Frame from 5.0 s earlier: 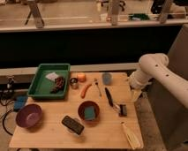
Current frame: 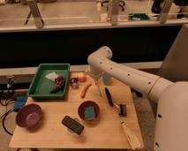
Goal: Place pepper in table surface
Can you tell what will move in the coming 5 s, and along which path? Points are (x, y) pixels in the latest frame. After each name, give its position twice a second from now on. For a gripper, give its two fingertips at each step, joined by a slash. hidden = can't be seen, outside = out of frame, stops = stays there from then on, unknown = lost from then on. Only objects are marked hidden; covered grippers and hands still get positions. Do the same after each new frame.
robot's right gripper: (97, 85)/(82, 74) (94, 85)/(79, 75) (92, 86)/(77, 76) (91, 87)/(76, 78) (90, 88)/(75, 79) (90, 89)/(75, 80) (90, 90)/(76, 82) (88, 92)/(76, 85) (87, 95)/(75, 88) (87, 94)/(77, 89) (83, 91)/(81, 91)

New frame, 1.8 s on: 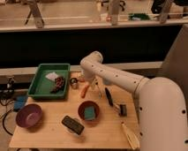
orange-red chili pepper: (85, 90) (85, 90) (85, 90) (85, 90) (85, 90) (84, 90) (84, 90) (83, 89) (82, 88) (81, 86) (80, 84)
robot's right gripper: (91, 88)/(75, 78) (90, 89)/(75, 80) (90, 90)/(76, 81) (89, 91)/(76, 84) (88, 94)/(76, 87) (88, 94)/(75, 88) (84, 92)/(81, 90) (83, 88)/(81, 87) stops

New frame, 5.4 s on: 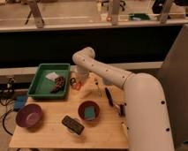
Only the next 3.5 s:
orange-red chili pepper: (80, 83) (73, 73) (73, 67) (76, 67) (82, 76) (86, 85) (86, 87) (86, 90)
robot's right gripper: (79, 84)/(76, 83) (72, 73)/(70, 72) (72, 66)/(69, 65) (75, 67)/(73, 66) (82, 77)/(79, 75) (85, 85)/(82, 83) (83, 87)/(81, 86) (85, 90)/(80, 87)

